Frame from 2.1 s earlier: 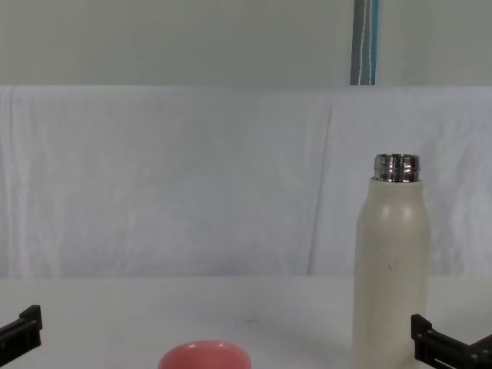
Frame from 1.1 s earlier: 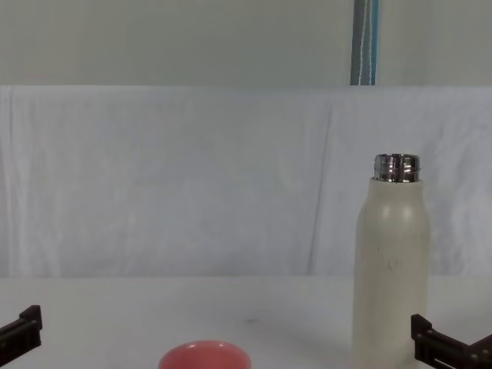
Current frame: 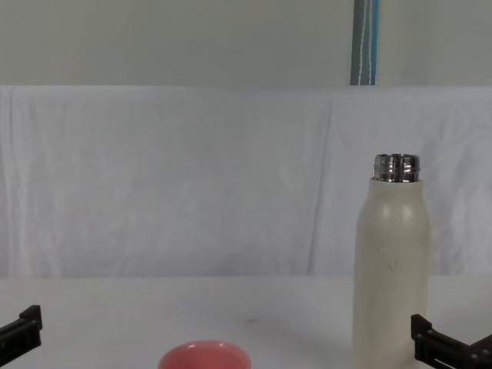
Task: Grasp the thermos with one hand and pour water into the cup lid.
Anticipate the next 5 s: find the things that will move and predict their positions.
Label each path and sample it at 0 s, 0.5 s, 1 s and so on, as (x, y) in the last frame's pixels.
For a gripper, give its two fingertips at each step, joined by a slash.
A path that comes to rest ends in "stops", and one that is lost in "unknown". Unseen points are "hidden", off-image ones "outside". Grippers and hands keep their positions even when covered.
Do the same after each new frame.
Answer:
robot's right gripper: (413, 315)/outside (413, 315)/outside (413, 315)/outside (413, 314)/(490, 304) (411, 303)/(483, 303) (396, 302)/(463, 295) (382, 311)/(447, 299) (376, 308)/(438, 297) (370, 289)/(431, 281) (362, 286)/(423, 279) (356, 289)/(416, 282)

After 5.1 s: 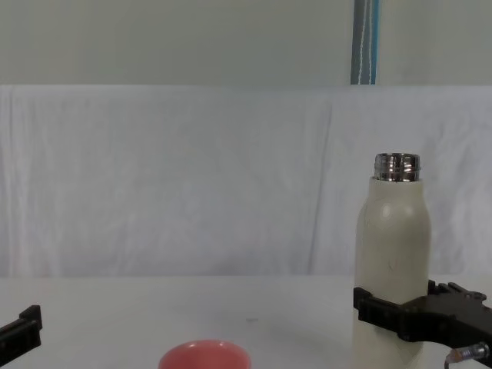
cream thermos bottle: (392, 274) (393, 274) (394, 274) (394, 274) (405, 264) (424, 249) (451, 236) (457, 238) (446, 244) (416, 263) (379, 288)
robot's right gripper: (355, 289)/(414, 282) (354, 289)/(413, 282) (356, 288)/(412, 282) (356, 288)/(412, 282) (363, 279)/(419, 271) (389, 261)/(448, 240) (415, 257)/(476, 229) (423, 262)/(484, 232) (417, 270)/(477, 227) (380, 307)/(432, 245) (353, 335)/(394, 261)

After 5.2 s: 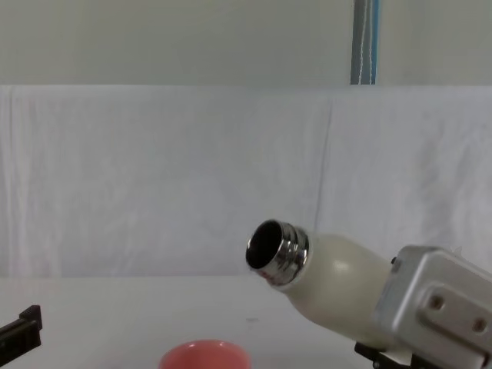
cream thermos bottle: (364, 298) (354, 291) (335, 288) (335, 294) (337, 292) (329, 291) (328, 289) (328, 288) (331, 290) stops
robot's right gripper: (356, 339)/(393, 264) (356, 330)/(387, 256) (339, 327)/(364, 252) (339, 330)/(359, 254) (341, 322)/(357, 247) (334, 319)/(348, 244) (332, 317)/(347, 242) (333, 316)/(347, 241) (336, 318)/(349, 243) stops

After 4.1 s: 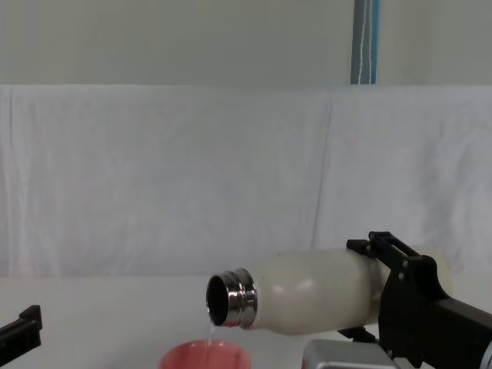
cream thermos bottle: (331, 291) (332, 289) (333, 288) (334, 289) (335, 288) (336, 290) (338, 287) (352, 264) (366, 240) (397, 228) (428, 235)
robot's right gripper: (336, 318)/(350, 244) (337, 317)/(351, 242) (338, 316)/(351, 242) (339, 317)/(352, 242) (340, 316)/(352, 242) (341, 317)/(354, 242) (339, 320)/(352, 245) (336, 314)/(362, 240) (343, 277)/(391, 218) (361, 244)/(421, 216) (391, 249)/(451, 237)

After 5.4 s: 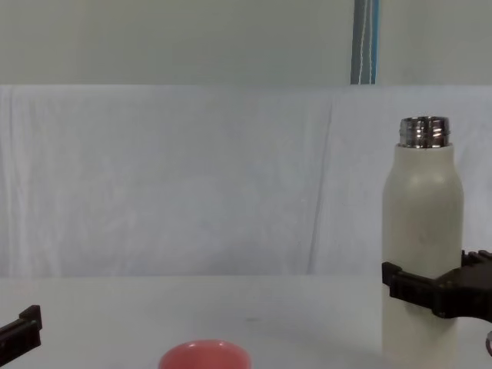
cream thermos bottle: (422, 251) (407, 254) (398, 259) (390, 263) (385, 266) (386, 269) stops
robot's right gripper: (383, 263)/(441, 251) (369, 266)/(426, 253) (356, 266)/(411, 255) (353, 274)/(407, 265) (348, 277)/(403, 268) (349, 279)/(403, 271) (350, 282)/(403, 274) (348, 282)/(405, 274) (348, 282)/(405, 274) (348, 282)/(405, 274) (349, 278)/(406, 270)

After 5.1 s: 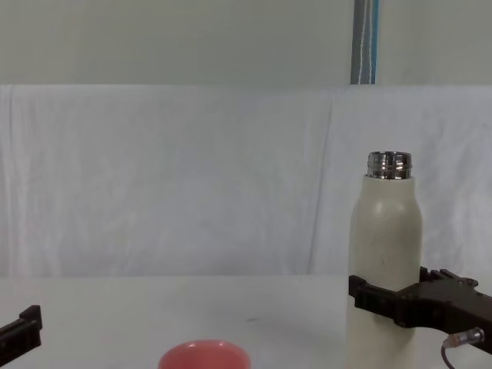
robot's right gripper: (349, 277)/(406, 269) (353, 279)/(409, 271) (360, 280)/(417, 272) (375, 280)/(433, 273) (399, 271)/(460, 263) (402, 289)/(465, 278) (383, 300)/(447, 285) (370, 301)/(434, 285) (360, 301)/(423, 284) stops

